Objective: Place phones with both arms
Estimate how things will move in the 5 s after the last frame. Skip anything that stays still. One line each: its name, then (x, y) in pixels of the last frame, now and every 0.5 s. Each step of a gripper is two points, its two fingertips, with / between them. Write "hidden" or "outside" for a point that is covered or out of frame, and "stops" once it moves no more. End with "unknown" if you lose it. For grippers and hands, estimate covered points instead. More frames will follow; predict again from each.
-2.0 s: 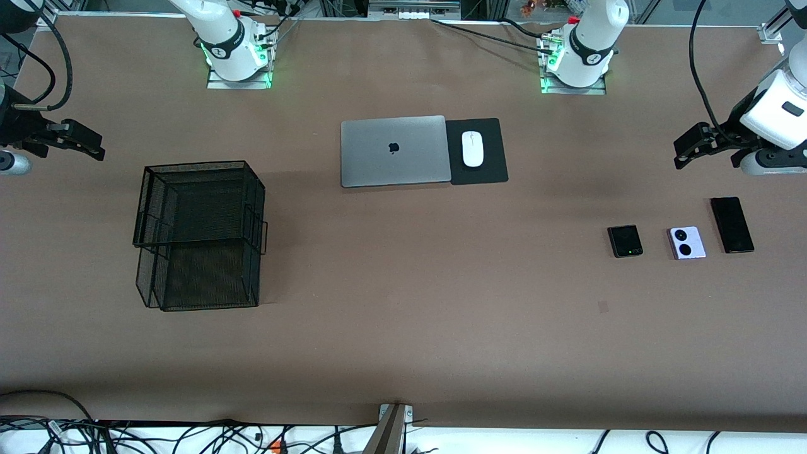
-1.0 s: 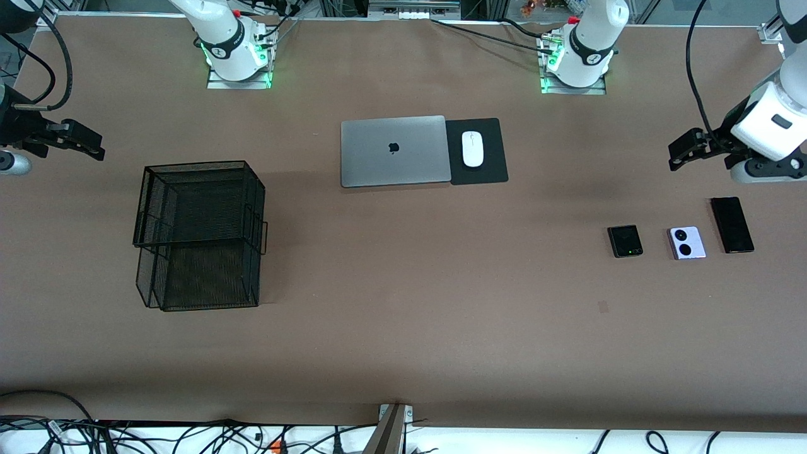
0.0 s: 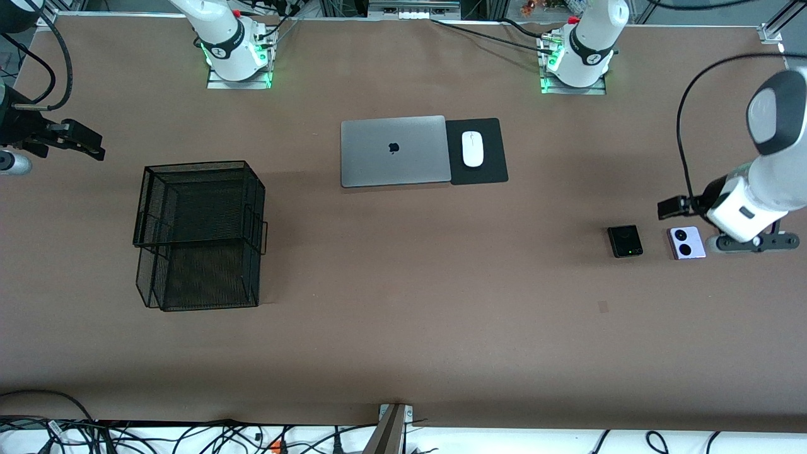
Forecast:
small black folded phone: (625, 241) (625, 241) (625, 241) (625, 241) (622, 243) (580, 243) (503, 240) (469, 237) (442, 235) (416, 232) (412, 232)
robot's left gripper: (661, 216)/(704, 214) (641, 245)/(679, 244) (619, 246)/(652, 245) (611, 241)/(642, 240) (611, 244)/(637, 242) (580, 250)/(607, 251) (493, 242)/(521, 245) (418, 229)/(445, 229) (395, 233)/(425, 233) (410, 239)/(443, 237) (522, 226)/(562, 225)
robot's right gripper: (49, 153)/(100, 157) (49, 153)/(100, 157) (49, 153)/(100, 157) (49, 153)/(100, 157) (49, 153)/(101, 157) (49, 153)/(101, 157) (49, 153)/(101, 157) (49, 154)/(101, 157) (49, 154)/(101, 157) (53, 154)/(104, 157) (104, 173)/(154, 172)

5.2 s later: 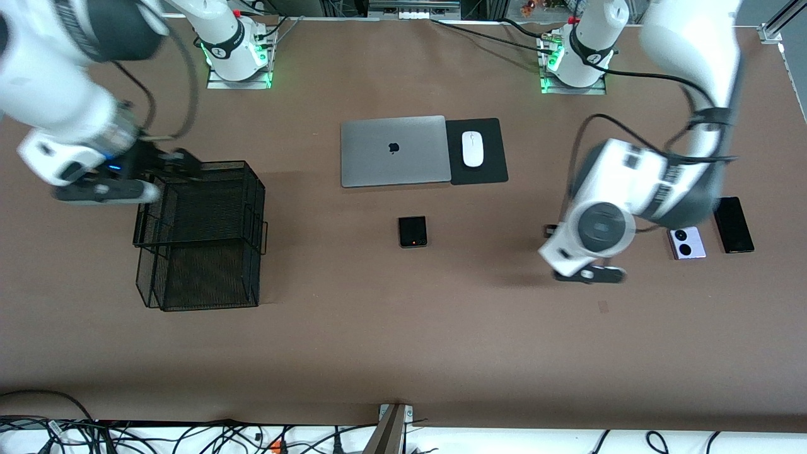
small black folded phone: (412, 232) (412, 232) (412, 232) (412, 232) (412, 232) (412, 232) (412, 232) (412, 232) (413, 231) (414, 227) (393, 216)
lavender folded phone: (687, 243) (687, 243) (687, 243) (687, 243) (687, 243) (687, 244) (689, 245) (692, 246) (691, 244) (679, 243) (619, 241)
robot's left gripper: (558, 232)/(600, 232) (653, 235)/(695, 237) (686, 243)/(723, 248) (678, 240)/(711, 244) (670, 241)/(701, 243) (670, 242)/(697, 243) (671, 246)/(699, 248) (675, 244)/(704, 245) (673, 241)/(701, 241) (667, 241)/(696, 242) (598, 242)/(630, 243)
robot's right gripper: (146, 185)/(194, 184) (266, 200)/(309, 203) (369, 197)/(408, 205) (397, 214)/(433, 217) (398, 232)/(432, 230) (392, 241)/(424, 239) (390, 244)/(423, 242) (393, 241)/(426, 240) (394, 240)/(426, 238) (400, 237)/(426, 237) (390, 217)/(420, 217)

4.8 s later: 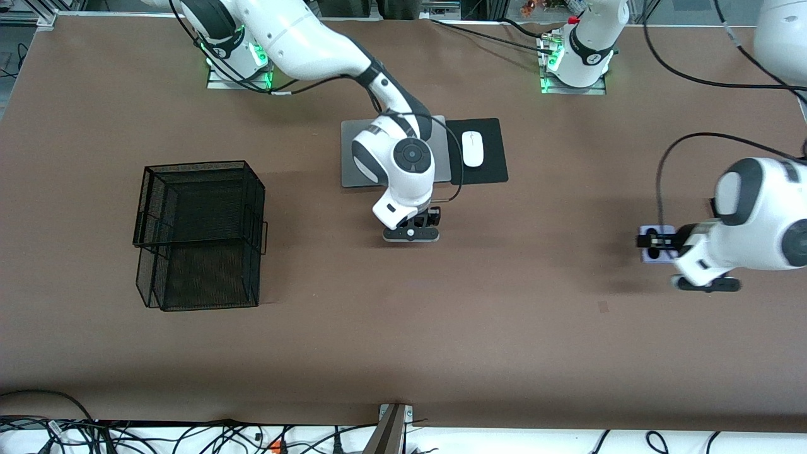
small black folded phone: (414, 223) (363, 206) (240, 200) (194, 198) (169, 200) stops
lavender folded phone: (658, 243) (564, 237) (479, 237) hidden hidden (430, 230) stops
robot's left gripper: (637, 242)/(668, 242) (545, 235)/(576, 236) (461, 236)/(490, 236) (419, 230)/(446, 229) (414, 229)/(442, 227) (436, 240)/(471, 235) (551, 244)/(590, 238) (669, 241)/(709, 243) (736, 234)/(775, 238) (734, 236)/(767, 237) (726, 237)/(757, 237)
robot's right gripper: (395, 228)/(423, 229) (345, 209)/(379, 208) (225, 210)/(261, 206) (147, 202)/(180, 201) (153, 204)/(184, 204) (152, 211)/(186, 211) (134, 210)/(176, 209) (240, 206)/(281, 210) (346, 214)/(385, 220) (399, 213)/(435, 212) (410, 218)/(444, 213)

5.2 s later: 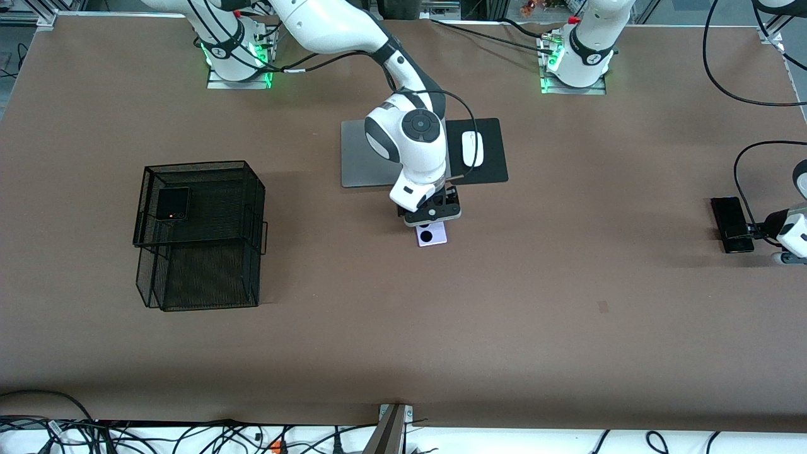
lavender folded phone: (430, 230) (430, 230) (430, 230) (430, 228) (415, 222) (349, 221) (213, 254) (191, 275) (196, 276) stops
long black smartphone: (731, 224) (733, 224) (732, 223) (732, 227) (696, 235) (608, 235) (478, 226) (432, 232) (423, 231) stops
robot's left gripper: (724, 236)/(754, 235) (724, 235)/(749, 234) (720, 232)/(744, 231) (730, 237)/(758, 237) (687, 245)/(719, 247) (593, 246)/(624, 249) (466, 238)/(495, 239) (421, 245)/(447, 245) (405, 242)/(436, 244) (436, 247)/(470, 248) (515, 232)/(556, 237)
robot's right gripper: (411, 221)/(444, 215) (413, 229)/(445, 224) (412, 230)/(443, 226) (416, 232)/(443, 228) (412, 218)/(442, 216) (329, 217)/(365, 215) (189, 246)/(226, 242) (166, 272)/(199, 270) (184, 273)/(215, 273) (183, 272)/(218, 272) (164, 273)/(201, 273)

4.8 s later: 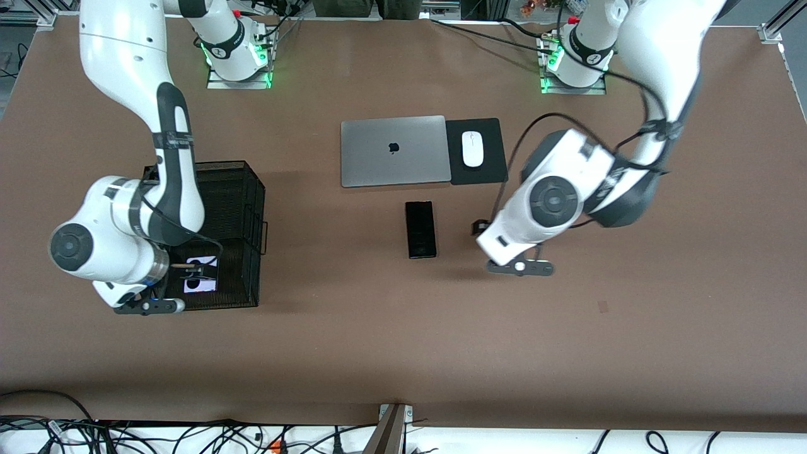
long black smartphone: (421, 230) (421, 230) (421, 230) (421, 230) (421, 230) (421, 230) (421, 230) (421, 230) (421, 230) (416, 228) (382, 220)
robot's left gripper: (482, 234)/(521, 236) (578, 231)/(623, 239) (663, 184)/(716, 189) (683, 157)/(735, 158) (679, 157)/(731, 158) (681, 177)/(734, 179) (677, 177)/(730, 179) (677, 168)/(729, 170) stops
robot's right gripper: (176, 276)/(211, 276) (155, 264)/(196, 262) (231, 245)/(272, 248) (345, 220)/(384, 225) (400, 188)/(436, 190) (402, 206)/(436, 206) (402, 220)/(434, 219) (402, 221)/(434, 220) (408, 220)/(434, 219) (406, 218)/(432, 218) (360, 203)/(392, 203)

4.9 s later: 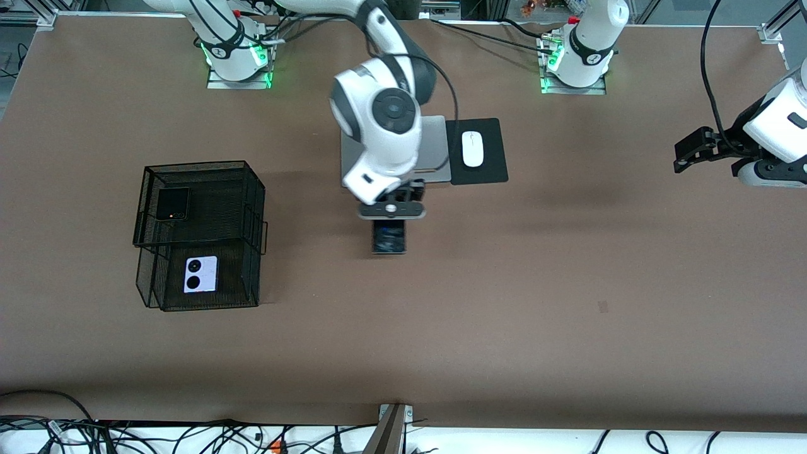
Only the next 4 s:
long black smartphone: (390, 222) (322, 209) (255, 196) (217, 191) (212, 199) stops
robot's right gripper: (371, 205)/(402, 206) (263, 202)/(296, 202) (206, 183)/(236, 184) (204, 174)/(234, 174) (198, 184)/(228, 186) (193, 185)/(229, 188) (183, 186)/(223, 188) (163, 181)/(207, 181) (114, 166)/(162, 167)

